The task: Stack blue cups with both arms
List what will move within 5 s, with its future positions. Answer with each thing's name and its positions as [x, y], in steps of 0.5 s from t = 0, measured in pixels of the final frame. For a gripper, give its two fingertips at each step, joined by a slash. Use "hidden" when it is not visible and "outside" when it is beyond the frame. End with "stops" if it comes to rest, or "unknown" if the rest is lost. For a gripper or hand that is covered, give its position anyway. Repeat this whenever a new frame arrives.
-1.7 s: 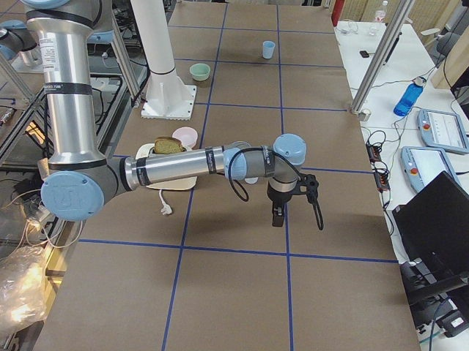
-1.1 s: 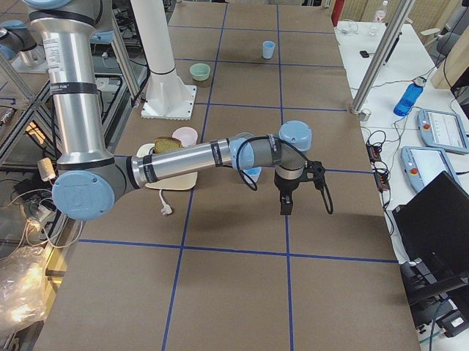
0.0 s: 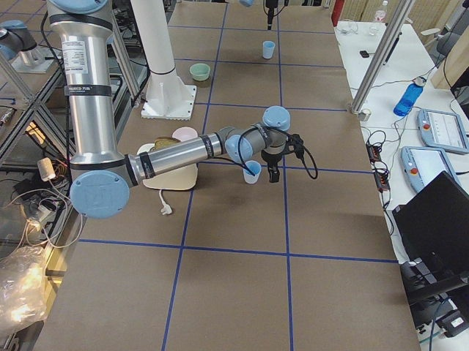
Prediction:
light blue cup: [268, 50] [268, 50] [268, 50] [268, 50] [268, 50] [268, 50] [269, 50] [270, 53] [273, 57] [271, 65] [268, 74]
left gripper: [274, 183]/[273, 178] [270, 183]/[268, 178] [265, 183]/[263, 178] [263, 182]/[260, 177] [261, 182]/[258, 176] [260, 183]/[256, 177] stops
right gripper: [269, 30]/[270, 29] [268, 35]/[269, 33] [267, 40]/[268, 38] [268, 44]/[268, 42] [268, 46]/[269, 44] [268, 47]/[269, 44] [269, 47]/[269, 45] [270, 49]/[271, 47] [273, 53]/[274, 51] [271, 61]/[271, 59] [267, 70]/[268, 67]

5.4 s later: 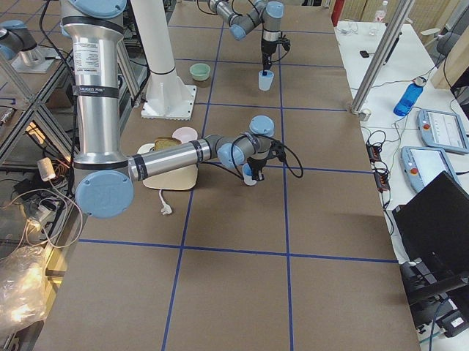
light blue cup: [250, 175] [258, 157] [265, 139] [270, 123] [270, 110] [270, 96] [269, 87] [264, 85] [261, 85] [259, 87] [259, 93]
light blue cup: [265, 80] [263, 87] [261, 93] [259, 97] stops
left gripper: [258, 181]/[255, 177] [265, 162]/[262, 158] [271, 143]/[270, 138] [275, 126]/[274, 122] [275, 113]/[274, 108] [275, 99]/[275, 95] [274, 89]/[273, 86] [268, 87]/[268, 84] [264, 87]/[264, 83] [263, 88]/[263, 85] [263, 90]/[263, 87]
right gripper: [265, 76]/[265, 74] [263, 82]/[263, 80] [261, 89]/[261, 86] [261, 90]/[261, 87] [264, 84]/[264, 82] [266, 78]/[267, 76] [271, 71]/[271, 69] [277, 62]/[278, 60] [282, 56]/[283, 54] stops

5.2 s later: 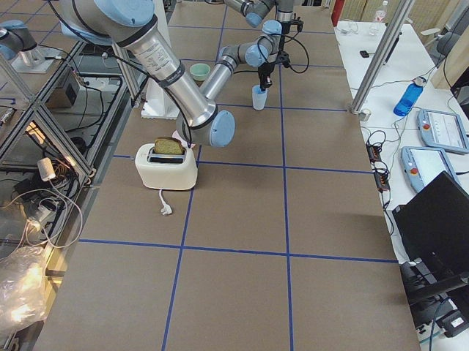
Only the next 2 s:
left gripper: [263, 91]/[263, 88] [280, 107]/[281, 103] [298, 122]/[298, 119] [306, 151]/[308, 147] [305, 192]/[308, 189]
right gripper: [283, 54]/[284, 52] [286, 44]/[286, 42] [289, 34]/[289, 32] [290, 29]/[291, 27] outside

